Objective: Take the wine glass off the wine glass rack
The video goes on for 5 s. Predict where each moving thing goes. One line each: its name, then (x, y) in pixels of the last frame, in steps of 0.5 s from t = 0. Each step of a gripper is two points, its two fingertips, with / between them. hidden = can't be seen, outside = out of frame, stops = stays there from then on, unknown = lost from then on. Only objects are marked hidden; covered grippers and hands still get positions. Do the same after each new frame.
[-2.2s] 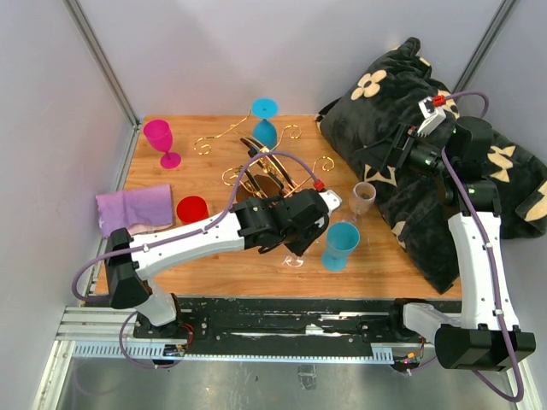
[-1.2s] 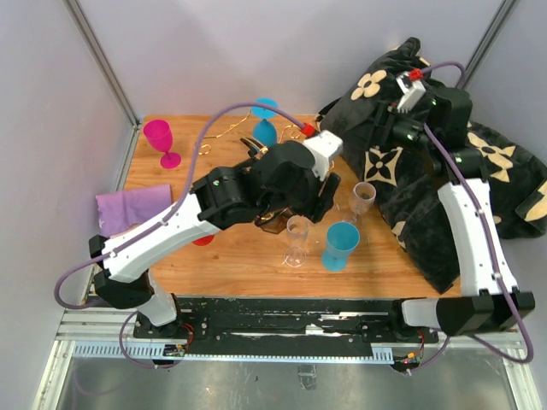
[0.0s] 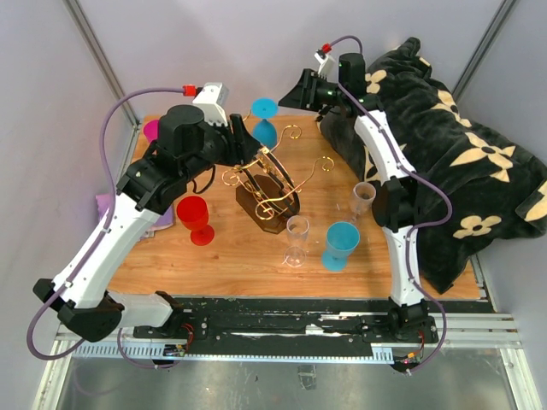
blue plastic wine glass: (265, 123) (266, 119) (264, 114) (262, 112) (261, 115) (262, 114) (258, 112) (254, 123) (279, 122) (318, 110) (328, 118)
robot's left gripper: (242, 140)/(258, 142) (237, 146)/(254, 148) (234, 147)/(252, 149) (235, 148)/(252, 150) (235, 148)/(253, 150) (235, 149)/(252, 151) stops
robot's right gripper: (279, 104)/(289, 106) (271, 107)/(273, 108) (270, 100)/(270, 101) (270, 99)/(270, 99) (269, 96)/(269, 97) (270, 97)/(271, 98) (263, 93)/(264, 93) (259, 118)/(259, 118) (276, 116)/(277, 117) (322, 97)/(322, 97) (313, 120)/(314, 119)

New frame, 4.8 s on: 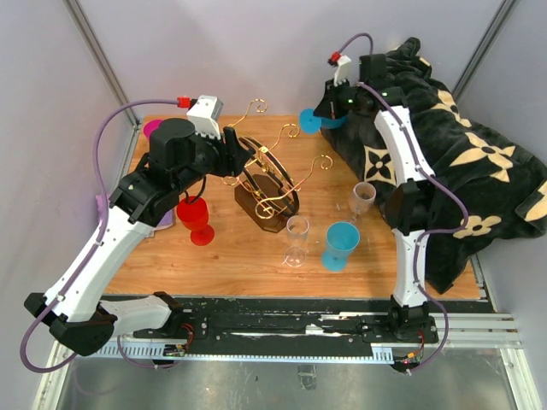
blue plastic wine glass: (326, 120) (334, 116) (339, 115) (343, 113) (337, 116) (327, 127) (322, 137) (332, 143) (336, 145) (334, 145) (326, 145)
robot's left gripper: (231, 149)/(249, 152) (231, 149)/(249, 153) (230, 148)/(248, 153) (230, 147)/(248, 152) (232, 150)/(249, 155) (232, 156)/(249, 161) (233, 158)/(250, 163) (236, 159)/(253, 164) stops
robot's right gripper: (316, 113)/(316, 113) (320, 122)/(320, 121) (314, 122)/(314, 121) (314, 123)/(314, 123) (309, 131)/(309, 130) (305, 138)/(305, 137) (309, 111)/(315, 100) (327, 127)/(345, 114) (331, 130)/(351, 125) (327, 139)/(346, 140) (320, 147)/(336, 148)

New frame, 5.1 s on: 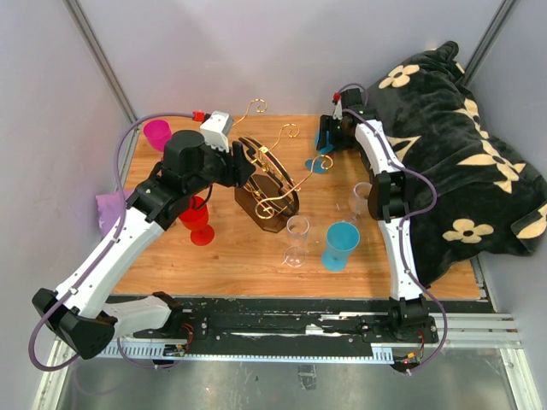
blue plastic wine glass: (323, 144) (322, 142) (320, 137) (332, 104) (345, 67) (266, 210) (221, 278) (202, 261) (212, 243) (221, 246) (223, 248)
robot's left gripper: (238, 161)/(254, 166) (239, 161)/(255, 166) (240, 161)/(255, 166) (238, 161)/(254, 166) (217, 155)/(241, 157) (166, 156)/(200, 148) (156, 165)/(189, 156) (160, 176)/(194, 170) (161, 181)/(195, 176) (168, 186)/(200, 182) (175, 200)/(206, 198)
robot's right gripper: (318, 149)/(335, 151) (318, 153)/(329, 153) (319, 158)/(321, 158) (325, 122)/(327, 122) (343, 72)/(345, 72) (268, 235)/(269, 233) (233, 283)/(234, 281) (212, 270)/(213, 268) (221, 257)/(222, 255) (223, 259)/(226, 255) (223, 271)/(235, 254)

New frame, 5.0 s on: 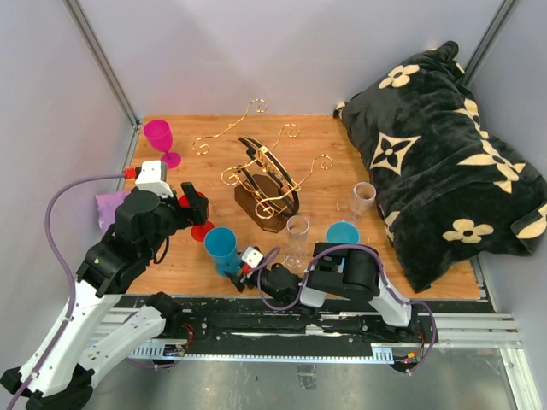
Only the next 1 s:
robot's right gripper: (223, 271)/(236, 254) (233, 290)/(249, 266) (265, 194)/(300, 173)

